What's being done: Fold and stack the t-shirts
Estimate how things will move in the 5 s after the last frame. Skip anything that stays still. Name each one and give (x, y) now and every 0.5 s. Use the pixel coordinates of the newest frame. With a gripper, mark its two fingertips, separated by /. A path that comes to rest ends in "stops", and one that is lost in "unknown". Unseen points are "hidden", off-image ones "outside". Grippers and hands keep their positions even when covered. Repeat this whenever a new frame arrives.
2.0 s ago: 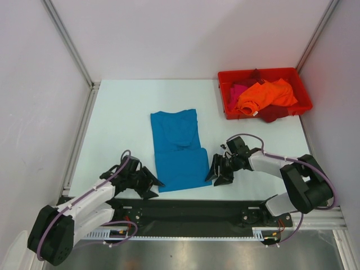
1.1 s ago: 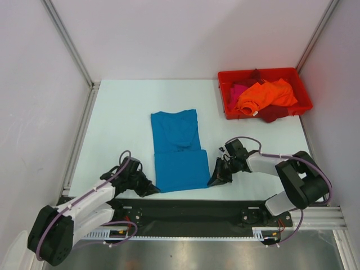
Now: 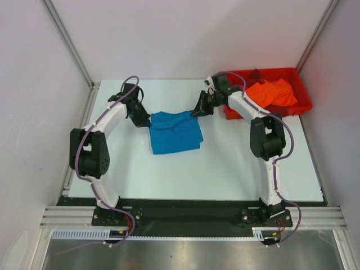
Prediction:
blue t-shirt: (175, 133) (177, 130) (176, 127) (176, 124) stops
robot's left gripper: (150, 125)/(150, 125) (155, 117)/(155, 117) (154, 112)/(154, 112) (150, 99)/(158, 92) (170, 103)/(178, 99) (185, 114)/(194, 111) (187, 106)/(197, 104) (188, 101)/(196, 106) (192, 102)/(199, 107) (195, 107)/(197, 109) (196, 107)/(196, 107)
robot's right gripper: (191, 117)/(191, 117) (194, 114)/(194, 114) (196, 113)/(196, 113) (197, 100)/(202, 104) (203, 115)/(209, 119) (199, 131)/(205, 133) (201, 133)/(201, 133) (200, 132)/(200, 132) stops

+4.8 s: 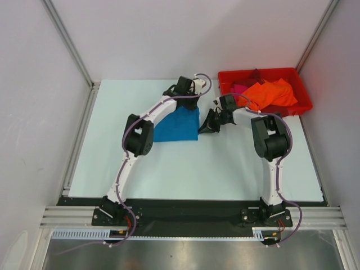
robot's left gripper: (196, 107)/(196, 107) (197, 104)/(197, 104) (198, 106)/(198, 106) (191, 101)/(199, 103) (166, 80)/(176, 80) (166, 100)/(170, 100) (163, 110)/(166, 108) (160, 106)/(165, 103) (143, 107)/(157, 103) (145, 124)/(158, 121) (156, 121)/(168, 119)
robot's right gripper: (199, 132)/(199, 132) (196, 131)/(196, 131) (196, 136)/(196, 136) (197, 132)/(201, 135) (205, 108)/(210, 111) (196, 115)/(197, 115) (193, 111)/(193, 111) (197, 104)/(198, 105) (201, 100)/(206, 102) (215, 138)/(221, 139) (221, 152)/(227, 153)

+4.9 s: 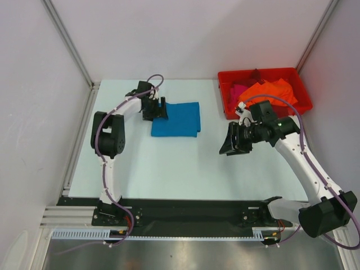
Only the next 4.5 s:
blue t-shirt: (175, 120) (177, 119) (158, 110) (132, 99) (123, 96) (117, 94) stops
robot's left gripper: (155, 121)/(168, 119) (162, 120)/(162, 120) (143, 106)/(143, 106) (116, 93)/(116, 93) (105, 91)/(105, 91) (96, 90)/(108, 88) (94, 82)/(109, 76) (144, 145)/(158, 139) (138, 166)/(148, 160) (154, 168)/(159, 162)
robot's right gripper: (220, 152)/(227, 153) (219, 156)/(225, 156) (221, 155)/(228, 157) (220, 146)/(226, 148) (218, 141)/(224, 144) (217, 139)/(223, 142) (218, 142)/(225, 145) (231, 169)/(238, 171) (225, 176)/(233, 182) (220, 173)/(228, 181)

